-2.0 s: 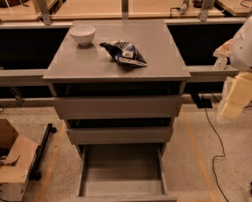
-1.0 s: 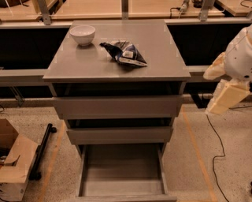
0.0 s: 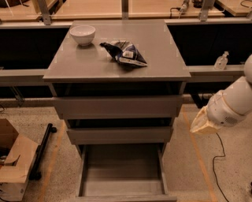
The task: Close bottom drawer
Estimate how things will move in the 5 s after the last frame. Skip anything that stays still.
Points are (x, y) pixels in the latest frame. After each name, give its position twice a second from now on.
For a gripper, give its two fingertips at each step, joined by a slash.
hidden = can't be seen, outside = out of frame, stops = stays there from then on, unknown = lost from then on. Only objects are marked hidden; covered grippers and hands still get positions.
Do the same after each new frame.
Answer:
robot gripper: (191, 129)/(191, 131) (187, 131)/(188, 133) (183, 139)/(184, 142) (176, 153)/(177, 155) (171, 161)/(172, 164) (171, 165)/(172, 167) (167, 170)/(168, 172) (163, 175)/(164, 178) (161, 178)/(163, 181) (161, 181)/(162, 184) (160, 187)/(162, 189)

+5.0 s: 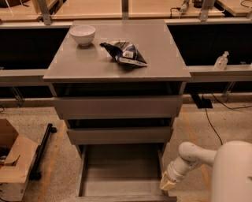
gray wooden drawer: (122, 174) (122, 174) (122, 174) (122, 174) (122, 174) (122, 170) (122, 169) (122, 167) stops
robot gripper: (160, 187)/(162, 189) (161, 192)/(163, 194) (162, 196)/(164, 198) (163, 200)/(164, 200) (162, 200)/(164, 200) (160, 200)/(162, 200) (159, 200)/(161, 200) (158, 196)/(159, 198) (153, 185)/(155, 187) stops

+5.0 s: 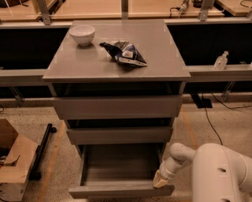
robot gripper: (153, 185)/(155, 187) (153, 185)/(155, 187) (153, 185)/(155, 187) (153, 185)/(155, 187) (154, 185)/(155, 187) (152, 181)/(155, 191) (150, 167)/(160, 200) (156, 178)/(161, 195) (160, 182)/(163, 193) (164, 187)/(166, 191) (165, 188)/(167, 191)

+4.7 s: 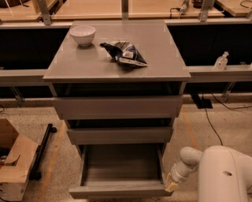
robot gripper: (165, 188)/(167, 191) (165, 188)/(167, 191) (165, 188)/(167, 191) (163, 184)/(165, 186) (162, 181)/(163, 184) (159, 179)/(160, 181) (157, 170)/(162, 187) (158, 166)/(165, 195) (163, 177)/(168, 197) (163, 182)/(166, 196) (162, 187)/(165, 194)

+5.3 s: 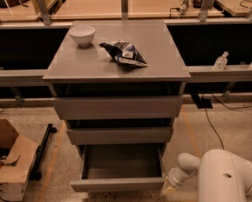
gray wooden drawer: (122, 161) (122, 157) (121, 153) (121, 149) (121, 147) (121, 146) (121, 144) (121, 143) (121, 143) stops
robot gripper: (162, 191)/(164, 193) (159, 184)/(160, 187) (155, 177)/(157, 180) (152, 172)/(153, 174) (149, 170)/(150, 172) (147, 164)/(149, 166) (147, 161)/(148, 163) (146, 160)/(147, 163) (144, 159)/(146, 162) (144, 157)/(145, 160) (144, 157)/(145, 160)

